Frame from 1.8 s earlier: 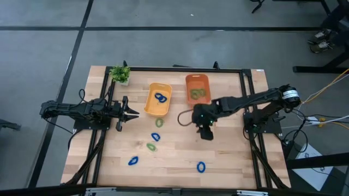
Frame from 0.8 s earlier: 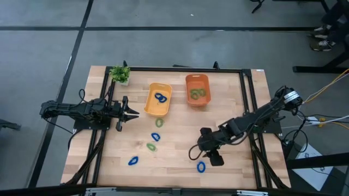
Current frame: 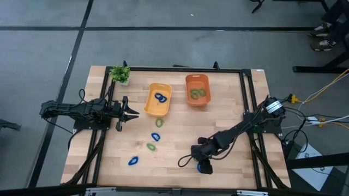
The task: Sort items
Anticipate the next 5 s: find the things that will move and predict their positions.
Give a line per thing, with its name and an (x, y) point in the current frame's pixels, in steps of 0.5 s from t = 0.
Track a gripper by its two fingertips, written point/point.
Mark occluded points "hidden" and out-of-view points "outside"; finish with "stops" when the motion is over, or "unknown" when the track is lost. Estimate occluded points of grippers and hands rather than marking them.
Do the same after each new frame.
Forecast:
blue hair tie: (201, 167) (201, 167) (201, 164) (192, 151) (184, 139) (182, 133) (179, 126) (175, 119) (167, 110) (164, 104) (161, 100)
robot's right gripper: (198, 164)/(197, 159) (201, 166)/(200, 160) (201, 159)/(200, 158) (195, 148)/(195, 147) (185, 135)/(185, 134) (180, 134)/(180, 133) (180, 122)/(180, 121) (176, 115)/(176, 114) (168, 105)/(168, 104) (166, 98)/(167, 97) (163, 96)/(163, 95)

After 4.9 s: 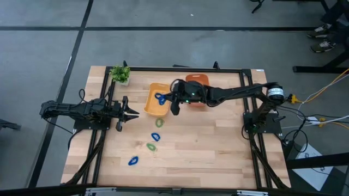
blue hair tie: (162, 100) (156, 101) (158, 97) (157, 96) (164, 109) stops
robot's right gripper: (164, 95)/(164, 95) (159, 96)/(160, 95) (161, 93)/(161, 93) (160, 92)/(161, 91) (160, 91)/(163, 87) (165, 96)/(167, 94) (168, 112)/(168, 110) (167, 127)/(167, 125) (160, 136)/(160, 134) (155, 135)/(154, 133) (163, 131)/(163, 128)

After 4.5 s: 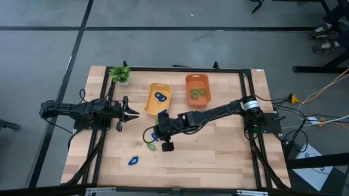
robot's left gripper: (140, 114)/(139, 117) (140, 114)/(139, 117) (140, 114)/(139, 117) (140, 114)/(139, 117) (140, 114)/(139, 117) (140, 114)/(139, 117) (140, 114)/(139, 117) (140, 114)/(139, 116) (133, 111)/(132, 114) (142, 118)/(141, 121) (153, 133)/(151, 140)
robot's right gripper: (155, 135)/(154, 133) (163, 131)/(163, 128) (174, 139)/(174, 136) (196, 133)/(195, 130) (213, 125)/(212, 122) (217, 123)/(216, 120) (220, 122)/(219, 119) stops

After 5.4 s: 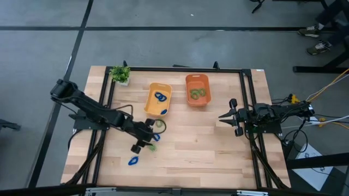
blue hair tie: (155, 137) (155, 137) (155, 137) (160, 137) (165, 133) (168, 116) (164, 93) (163, 85) (160, 91) (159, 96) (159, 96)
robot's left gripper: (156, 139)/(153, 145) (156, 137)/(154, 142) (155, 137)/(153, 141) (155, 139)/(155, 139) (166, 138)/(166, 139) (168, 116)/(168, 116) (164, 93)/(164, 93) (163, 87)/(163, 87) (160, 93)/(160, 93) (161, 98)/(161, 98) (161, 98)/(161, 98)

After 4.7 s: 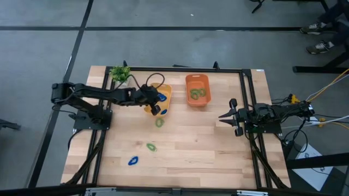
blue hair tie: (159, 97) (159, 95) (159, 103) (159, 108) stops
robot's left gripper: (161, 99)/(161, 99) (160, 96)/(161, 97) (158, 93)/(160, 96) (162, 98)/(163, 101) (162, 117)/(162, 117) (152, 135)/(152, 135) (142, 153)/(142, 153) (144, 155)/(144, 155) (148, 151)/(148, 152) (151, 149)/(150, 152) (151, 148)/(149, 151)

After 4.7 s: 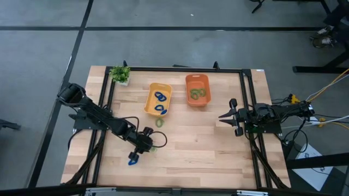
green hair tie: (151, 147) hidden hidden hidden (172, 135) (176, 124) (182, 107) (187, 92) (190, 80) (193, 76) (195, 78)
robot's left gripper: (152, 148)/(150, 152) (151, 147)/(149, 150) (151, 148)/(151, 149) (155, 151)/(155, 151) (166, 143)/(165, 144) (177, 126)/(177, 126) (184, 107)/(184, 107) (189, 89)/(189, 90) (190, 78)/(190, 78) (194, 80)/(194, 80) (196, 80)/(196, 80)

